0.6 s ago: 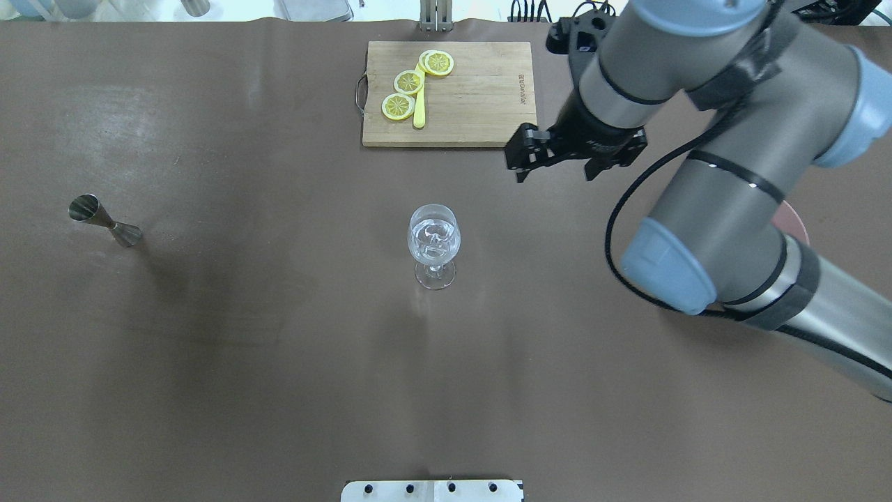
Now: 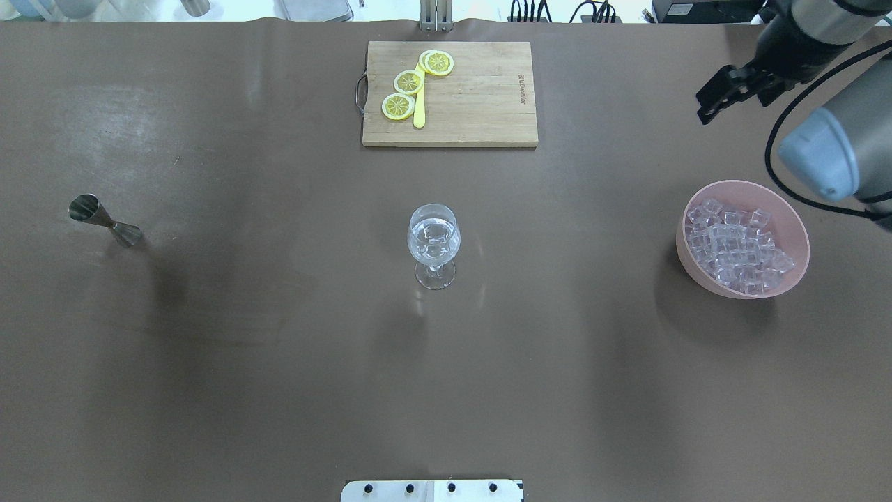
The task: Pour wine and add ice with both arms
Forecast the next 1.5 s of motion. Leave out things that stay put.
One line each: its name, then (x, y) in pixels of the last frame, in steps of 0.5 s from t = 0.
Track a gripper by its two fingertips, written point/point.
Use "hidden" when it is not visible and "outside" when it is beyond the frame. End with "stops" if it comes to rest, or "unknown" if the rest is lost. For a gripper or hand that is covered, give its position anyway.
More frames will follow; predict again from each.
robot's right gripper: (701, 119)/(757, 102) (862, 93)/outside outside outside

